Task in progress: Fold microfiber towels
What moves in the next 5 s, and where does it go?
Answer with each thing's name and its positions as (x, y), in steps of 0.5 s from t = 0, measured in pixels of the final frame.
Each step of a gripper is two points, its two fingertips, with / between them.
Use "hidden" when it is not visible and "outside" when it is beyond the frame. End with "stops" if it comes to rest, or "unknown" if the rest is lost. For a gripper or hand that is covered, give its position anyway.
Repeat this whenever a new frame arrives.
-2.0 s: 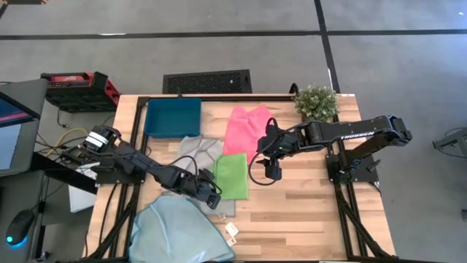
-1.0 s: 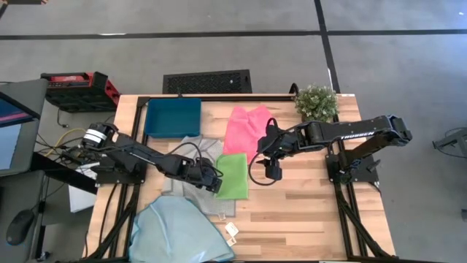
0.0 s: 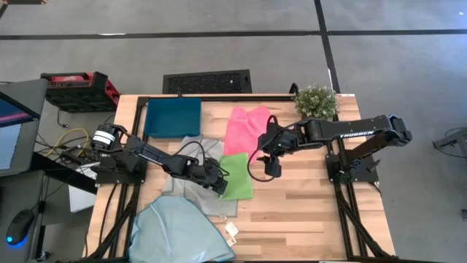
green microfiber towel: (234, 177) (234, 177) (229, 175) (223, 171) (221, 170) (222, 170) (223, 171) (217, 164) (209, 154) (204, 135) (202, 109)
robot's left gripper: (221, 184)/(224, 186) (223, 183)/(223, 183) (216, 176)/(216, 176) (206, 166)/(206, 166) (208, 168)/(209, 169) (205, 166)/(210, 169) (213, 172)/(216, 175) (214, 168)/(214, 169) (197, 152)/(197, 152) (193, 137)/(193, 137) (193, 107)/(193, 107)
robot's right gripper: (257, 159)/(258, 148) (257, 157)/(258, 146) (257, 157)/(258, 146) (257, 156)/(258, 145) (258, 156)/(258, 145) (258, 156)/(258, 145) (259, 156)/(259, 144) (259, 154)/(259, 142) (259, 147)/(260, 137) (259, 143)/(261, 132) (260, 142)/(261, 131)

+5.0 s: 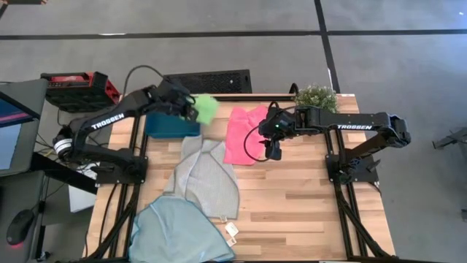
green microfiber towel: (202, 109) (188, 113) (175, 110) (177, 109) (179, 109) (182, 113) (184, 116) stops
robot's left gripper: (193, 107)/(193, 107) (184, 108)/(184, 108) (171, 108)/(171, 108) (168, 108)/(168, 108) (174, 103)/(174, 103) (176, 106)/(176, 106) (181, 114)/(181, 114) (180, 116)/(183, 116) (184, 124)/(191, 124) (186, 125)/(192, 126) (174, 115)/(180, 119)

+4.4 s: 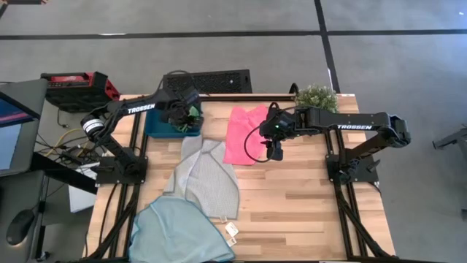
green microfiber towel: (185, 118) (185, 118) (184, 118) (183, 118) (179, 119) (176, 120) stops
robot's left gripper: (184, 126)/(191, 128) (177, 115)/(183, 118) (171, 117)/(176, 122) (175, 117)/(180, 122) (176, 118)/(180, 123) (164, 115)/(164, 115) (165, 122)/(165, 122) (160, 121)/(163, 126) (175, 109)/(179, 114) (176, 119)/(180, 123) (181, 126)/(185, 130)

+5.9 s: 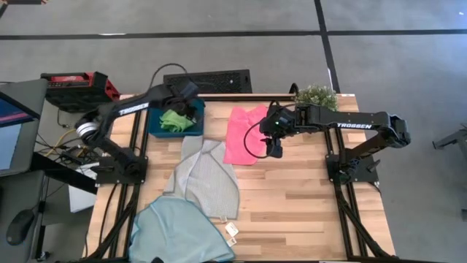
robot's left gripper: (189, 111)/(194, 115) (209, 144)/(211, 150) (224, 160)/(224, 166) (226, 159)/(226, 164) (226, 161)/(226, 161) (230, 154)/(230, 154) (238, 143)/(238, 143) stops
robot's right gripper: (261, 141)/(262, 130) (263, 148)/(262, 137) (265, 156)/(264, 145) (266, 157)/(265, 146) (266, 157)/(265, 146) (267, 158)/(265, 147) (255, 153)/(255, 142) (244, 150)/(246, 139) (242, 143)/(247, 134) (246, 141)/(252, 132) (241, 136)/(248, 128)

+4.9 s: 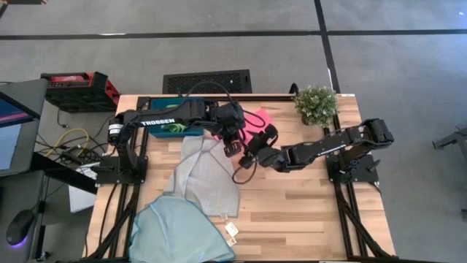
pink microfiber towel: (244, 129) (244, 129) (241, 136) (241, 140) (244, 143) (243, 146) (237, 152) stops
robot's left gripper: (238, 139)/(238, 139) (240, 137)/(240, 137) (240, 123)/(240, 123) (235, 117)/(235, 117) (240, 114)/(240, 114) (224, 128)/(224, 128) (211, 154)/(211, 154) (213, 176)/(213, 176) (215, 179)/(215, 179) (213, 177)/(215, 179) (214, 172)/(218, 177)
robot's right gripper: (240, 139)/(247, 130) (243, 134)/(251, 126) (246, 133)/(254, 126) (244, 149)/(250, 140) (243, 161)/(248, 151) (244, 153)/(250, 143) (249, 167)/(252, 157) (258, 162)/(261, 153) (264, 157)/(266, 147) (264, 149)/(266, 140) (263, 149)/(267, 142)

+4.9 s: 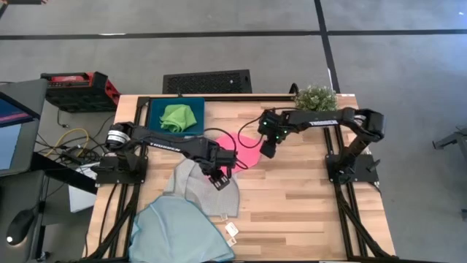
pink microfiber towel: (234, 153) (233, 154) (233, 154) (235, 155) (236, 157) (237, 159) (240, 157) (250, 151) (260, 148) (265, 156) (270, 171)
robot's left gripper: (212, 173)/(216, 178) (211, 165)/(214, 170) (208, 159)/(212, 165) (206, 158)/(210, 164) (227, 147)/(228, 152) (246, 144)/(245, 149) (244, 138)/(244, 143) (241, 143)/(241, 149) (237, 151)/(238, 156) (257, 143)/(256, 149) (274, 145)/(271, 151)
robot's right gripper: (263, 149)/(267, 141) (261, 144)/(265, 137) (261, 146)/(265, 139) (266, 145)/(266, 145) (269, 153)/(269, 153) (271, 155)/(271, 155) (272, 145)/(272, 144) (267, 124)/(267, 123) (269, 117)/(269, 117) (287, 146)/(287, 145) (291, 160)/(290, 160)

